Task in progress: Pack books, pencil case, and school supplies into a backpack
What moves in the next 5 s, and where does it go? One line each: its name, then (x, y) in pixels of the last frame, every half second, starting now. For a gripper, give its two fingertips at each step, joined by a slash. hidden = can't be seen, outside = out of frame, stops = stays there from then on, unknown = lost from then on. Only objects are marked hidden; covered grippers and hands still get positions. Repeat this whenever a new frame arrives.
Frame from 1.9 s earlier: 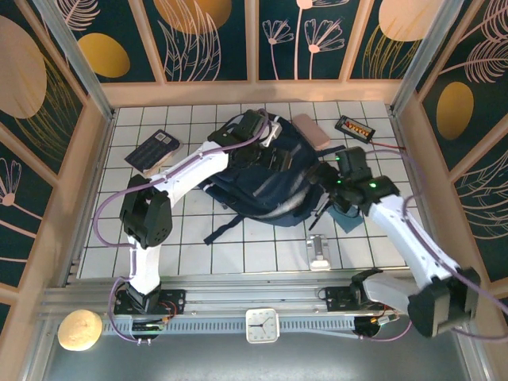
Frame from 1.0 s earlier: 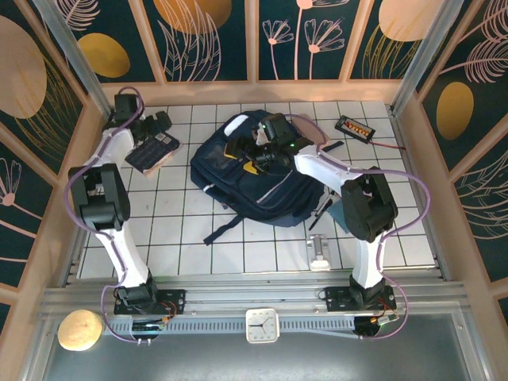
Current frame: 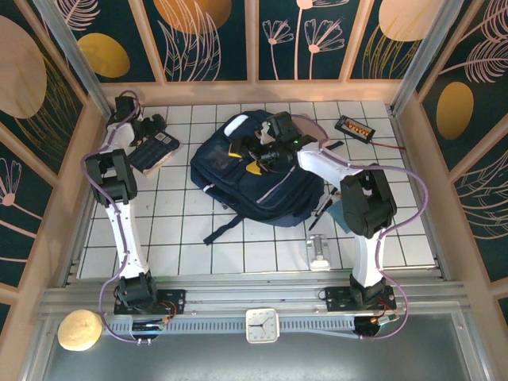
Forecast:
dark blue paperback book: (153, 152) (166, 166) (181, 172) (183, 172) (182, 171) (179, 170) (177, 170) (176, 170) (175, 167) (171, 165) (183, 151)
left gripper: (164, 125)/(156, 139) (167, 152)/(159, 162) (167, 167)/(163, 175) (171, 177)/(164, 185) (168, 177)/(161, 187) (165, 175)/(158, 185) (166, 177)/(159, 186) (164, 171)/(147, 188) (158, 174)/(144, 200) (161, 171)/(156, 183) (173, 151)/(168, 159)
right gripper: (229, 154)/(247, 168) (212, 149)/(230, 162) (183, 171)/(203, 179) (186, 175)/(207, 183) (187, 179)/(206, 185) (186, 180)/(201, 184) (189, 179)/(196, 184) (183, 173)/(186, 178) (173, 159)/(176, 164) (183, 168)/(186, 174) (207, 158)/(223, 169)

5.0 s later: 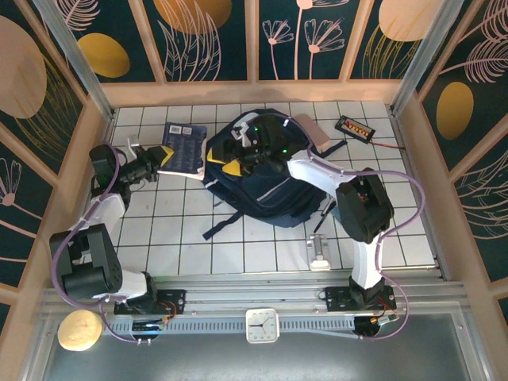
dark blue paperback book: (183, 151) (207, 148) (214, 147) (220, 146) (247, 146) (278, 146) (332, 165) (355, 173) (347, 166) (341, 160) (332, 159)
left gripper: (173, 151)/(168, 159) (199, 148)/(195, 155) (204, 147)/(200, 153) (209, 146)/(205, 152) (222, 139)/(210, 151) (236, 130)/(214, 150) (272, 166)/(259, 178) (294, 192)/(289, 198) (299, 192)/(291, 200) (302, 192)/(295, 199) (287, 170)/(282, 176)
right gripper: (207, 158)/(223, 169) (202, 150)/(224, 165) (215, 149)/(230, 162) (227, 148)/(236, 159) (253, 149)/(259, 159) (282, 151)/(287, 159) (328, 173)/(332, 179) (346, 183)/(349, 188) (337, 176)/(340, 182) (329, 171)/(333, 176) (330, 168)/(333, 175)

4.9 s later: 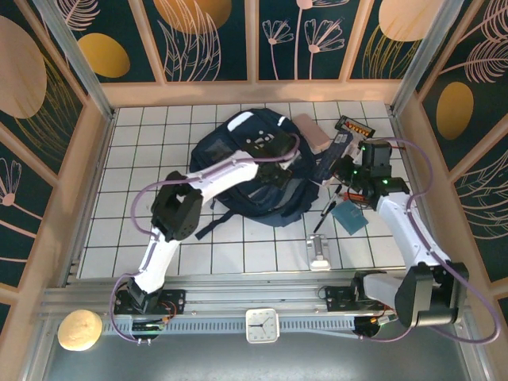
navy blue backpack: (256, 167) (258, 160) (257, 161) (256, 164) (254, 164) (248, 154) (246, 142) (254, 138) stops
dark blue paperback book: (336, 156) (317, 168) (286, 174) hidden hidden hidden hidden hidden hidden hidden hidden
left gripper: (289, 178)/(284, 183) (277, 138)/(274, 145) (278, 143)/(275, 150) (282, 158)/(278, 165) (223, 174)/(218, 183) (213, 173)/(199, 192) (216, 168)/(207, 180) (228, 156)/(222, 166) (232, 144)/(228, 154) (233, 133)/(230, 144) (233, 133)/(230, 144)
right gripper: (332, 167)/(335, 173) (321, 175)/(326, 183) (297, 174)/(296, 186) (294, 180)/(308, 197) (286, 193)/(308, 212) (277, 176)/(300, 195) (280, 155)/(300, 170) (254, 174)/(261, 182) (236, 170)/(241, 176) (240, 152)/(245, 160) (243, 152)/(247, 159)

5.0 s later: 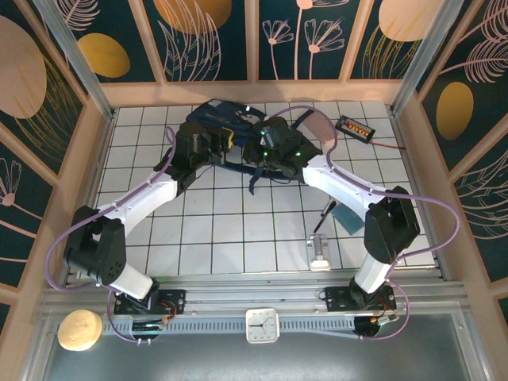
navy blue backpack: (252, 141) (252, 141) (243, 141) (243, 143) (242, 141) (244, 140) (245, 140) (243, 143) (241, 147) (233, 152) (225, 154)
left gripper: (233, 133)/(230, 144) (233, 137)/(229, 148) (224, 140)/(219, 150) (225, 137)/(221, 148) (227, 129)/(223, 141) (232, 124)/(229, 135) (235, 125)/(231, 137) (227, 131)/(222, 142) (220, 137)/(213, 148) (207, 143)/(197, 165) (205, 157)/(195, 182)
right gripper: (243, 152)/(247, 159) (256, 164)/(260, 170) (259, 172)/(264, 179) (229, 162)/(234, 168) (232, 156)/(237, 164) (233, 156)/(238, 163) (240, 161)/(243, 168) (258, 171)/(262, 178) (277, 181)/(280, 187) (267, 189)/(271, 194) (252, 193)/(256, 198)

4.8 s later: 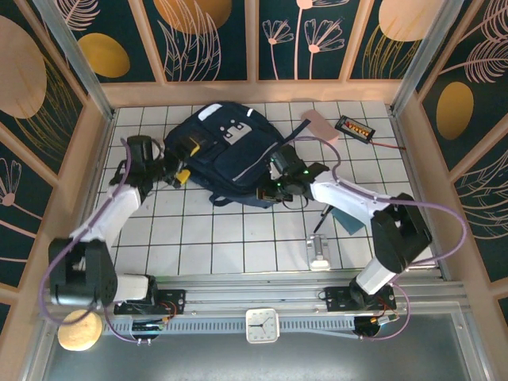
navy blue backpack: (227, 155) (223, 154) (219, 154) (215, 158) (225, 157) (247, 153) (255, 154) (252, 150) (243, 151) (241, 154) (240, 156)
left gripper: (198, 146)/(187, 177) (215, 172)/(207, 190) (225, 193)/(221, 199) (211, 189)/(205, 194) (193, 173)/(187, 179) (203, 156)/(195, 171) (224, 179)/(212, 201) (217, 182)/(211, 189) (208, 177)/(202, 185) (203, 159)/(197, 168) (196, 152)/(189, 162)
right gripper: (258, 193)/(262, 198) (243, 194)/(247, 199) (237, 193)/(241, 198) (262, 183)/(266, 188) (262, 182)/(266, 187) (239, 196)/(243, 201) (238, 193)/(242, 198) (259, 192)/(263, 197) (275, 184)/(280, 190) (278, 175)/(294, 184) (282, 168)/(302, 181)

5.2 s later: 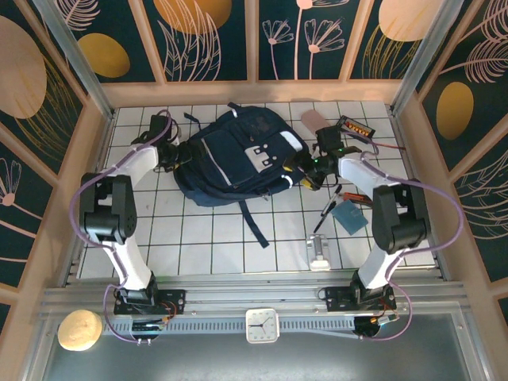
navy blue backpack: (240, 156) (240, 148) (243, 154) (245, 157) (245, 157) (244, 154) (245, 149) (248, 150) (244, 152) (245, 150) (246, 147)
left gripper: (193, 156)/(183, 165) (214, 163)/(198, 177) (228, 158)/(220, 168) (245, 159)/(241, 167) (251, 178)/(244, 186) (242, 187)/(235, 192) (244, 167)/(239, 171) (248, 154)/(243, 159) (249, 162)/(244, 167) (237, 171)/(234, 177) (230, 178)/(228, 185)
right gripper: (283, 167)/(302, 183) (279, 135)/(297, 152) (305, 141)/(325, 158) (321, 150)/(343, 168) (312, 158)/(333, 176) (292, 162)/(313, 178) (286, 163)/(308, 178) (283, 154)/(298, 170) (264, 141)/(271, 160) (265, 128)/(270, 141) (265, 117)/(268, 125)

